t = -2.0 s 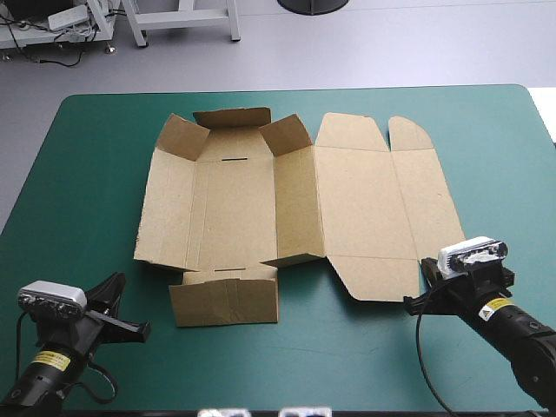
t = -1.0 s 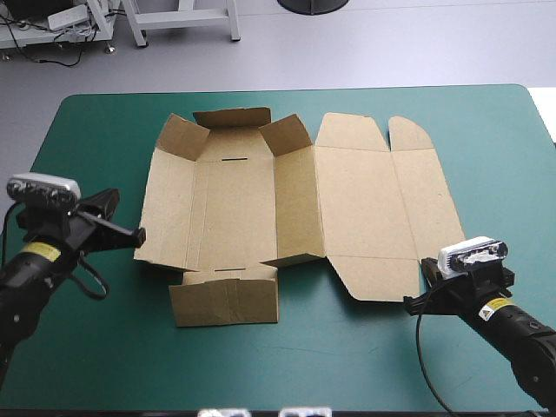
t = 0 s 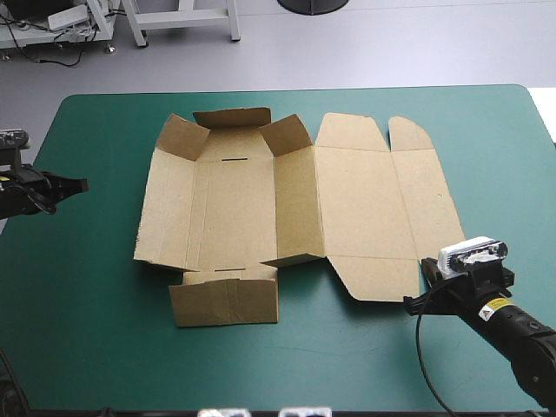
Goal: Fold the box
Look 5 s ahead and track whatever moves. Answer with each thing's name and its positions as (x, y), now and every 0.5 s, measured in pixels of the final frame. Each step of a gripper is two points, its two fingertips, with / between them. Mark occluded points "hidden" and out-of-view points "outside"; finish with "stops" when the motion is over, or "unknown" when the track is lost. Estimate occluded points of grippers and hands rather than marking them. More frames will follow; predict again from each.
brown cardboard box: (293, 209) (293, 209) (293, 209) (294, 209) (294, 209) (295, 211) (292, 228) (289, 245) (293, 256) (311, 258) (313, 262)
left gripper: (59, 186)/(61, 191) (97, 202)/(98, 207) (135, 218)/(134, 223) (151, 223)/(149, 228) (162, 226)/(160, 230) (174, 228)/(170, 231) (184, 202)/(183, 205) (194, 176)/(196, 180) (219, 156)/(222, 161) (264, 155)/(266, 161) (275, 157)/(276, 162)
right gripper: (423, 261)/(429, 259) (423, 260)/(429, 258) (423, 260)/(429, 258) (423, 259)/(429, 258) (423, 259)/(429, 257) (423, 258)/(429, 256) (425, 251)/(431, 250) (426, 245)/(432, 243) (429, 231)/(435, 230) (440, 201)/(446, 200) (457, 167)/(463, 165)

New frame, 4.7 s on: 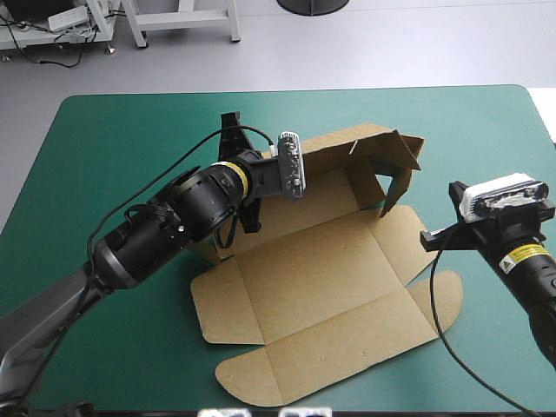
brown cardboard box: (314, 264) (312, 260) (315, 255) (320, 253) (319, 254) (316, 257) (313, 259) (313, 259) (311, 258) (309, 257) (307, 254)
left gripper: (275, 162)/(276, 168) (275, 151)/(276, 156) (275, 147)/(277, 152) (276, 152)/(278, 157) (276, 152)/(278, 158) (276, 153)/(278, 158) (276, 154)/(278, 159) (274, 152)/(276, 157) (272, 149)/(274, 154) (269, 143)/(271, 148) (267, 141)/(270, 146)
right gripper: (451, 185)/(457, 183) (464, 149)/(470, 147) (471, 106)/(476, 104) (452, 87)/(456, 84) (435, 87)/(439, 84) (421, 106)/(424, 102) (406, 124)/(408, 120) (405, 129)/(407, 125) (405, 130)/(407, 125) (403, 128)/(406, 124) (401, 126)/(403, 122)

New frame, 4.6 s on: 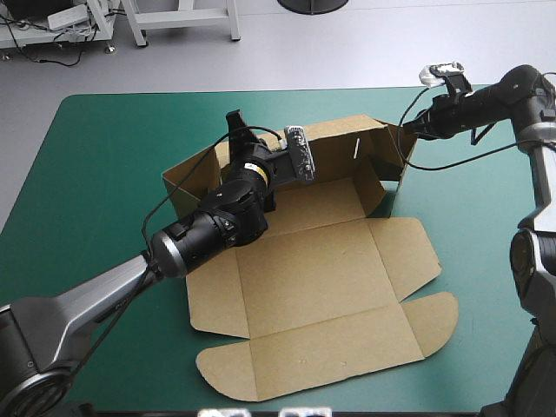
brown cardboard box: (308, 256) (306, 253) (307, 249) (317, 242) stops
left gripper: (268, 142)/(271, 148) (267, 141)/(270, 146) (266, 139)/(269, 144) (267, 138)/(270, 144) (272, 143)/(274, 148) (281, 147)/(283, 152) stops
right gripper: (403, 128)/(406, 124) (400, 126)/(403, 122) (390, 130)/(393, 126) (363, 156)/(367, 151) (371, 160)/(375, 155) (382, 151)/(385, 146) (391, 154)/(394, 149) (422, 142)/(424, 137) (428, 144)/(430, 139) (416, 156)/(418, 151) (405, 167)/(406, 162)

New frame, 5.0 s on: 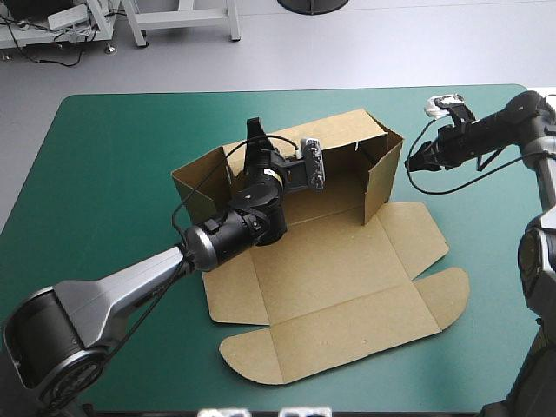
brown cardboard box: (318, 244) (318, 244) (317, 243) (317, 243) (317, 242) (316, 241) (317, 240) (322, 241) (330, 240) (328, 239) (327, 251)
left gripper: (281, 147)/(284, 152) (281, 147)/(284, 152) (281, 147)/(284, 152) (281, 147)/(284, 152) (280, 147)/(282, 152) (279, 147)/(282, 153) (279, 146)/(283, 157) (289, 153)/(297, 182) (351, 193)/(360, 229) (291, 186)/(315, 218) (164, 154)/(184, 176)
right gripper: (406, 167)/(407, 162) (393, 171)/(393, 167) (380, 176)/(380, 172) (373, 179)/(372, 175) (369, 176)/(368, 172) (362, 159)/(361, 154) (362, 147)/(362, 142) (364, 144)/(363, 139) (367, 143)/(366, 138) (367, 143)/(367, 137) (369, 149)/(369, 144)

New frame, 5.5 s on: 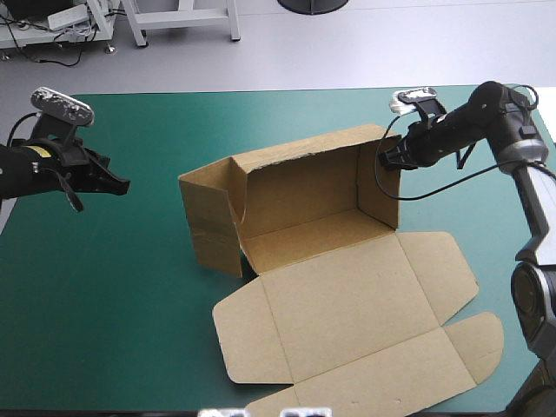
brown cardboard box: (335, 273) (329, 269) (323, 257) (319, 252) (319, 258) (319, 258) (319, 258) (319, 257) (329, 263) (321, 207) (317, 153)
left gripper: (108, 161)/(113, 180) (103, 174)/(105, 182) (110, 177)/(111, 183) (112, 176)/(113, 182) (113, 176)/(114, 182) (113, 175)/(114, 182) (115, 178)/(116, 183) (115, 178)/(116, 183) (113, 172)/(114, 177) (111, 161)/(112, 166) (115, 139)/(116, 144)
right gripper: (381, 162)/(385, 156) (358, 161)/(366, 157) (350, 153)/(358, 151) (347, 158)/(355, 155) (345, 168)/(354, 164) (350, 144)/(360, 141) (354, 160)/(368, 159) (353, 175)/(367, 172) (353, 177)/(362, 174) (359, 123)/(367, 120) (375, 68)/(383, 66)

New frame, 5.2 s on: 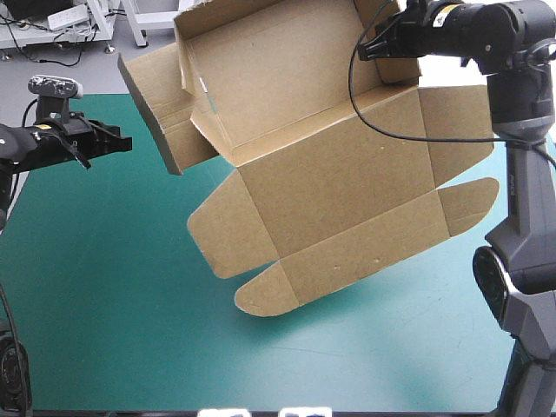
brown cardboard box: (318, 137) (319, 136) (321, 134) (322, 134) (325, 136) (321, 137) (317, 136) (311, 139) (283, 151) (270, 182) (262, 213)
left gripper: (118, 129)/(119, 134) (145, 114)/(145, 119) (168, 100)/(169, 105) (182, 93)/(183, 97) (198, 91)/(199, 96) (202, 90)/(203, 95) (201, 92)/(202, 97) (199, 88)/(199, 94) (184, 85)/(183, 91) (187, 111)/(180, 114) (193, 138)/(180, 139)
right gripper: (382, 50)/(390, 48) (385, 47)/(392, 44) (387, 44)/(395, 42) (386, 45)/(394, 42) (383, 48)/(391, 45) (379, 50)/(386, 47) (377, 49)/(384, 47) (370, 52)/(378, 50) (342, 68)/(349, 65) (326, 95)/(334, 93) (316, 121)/(324, 118)

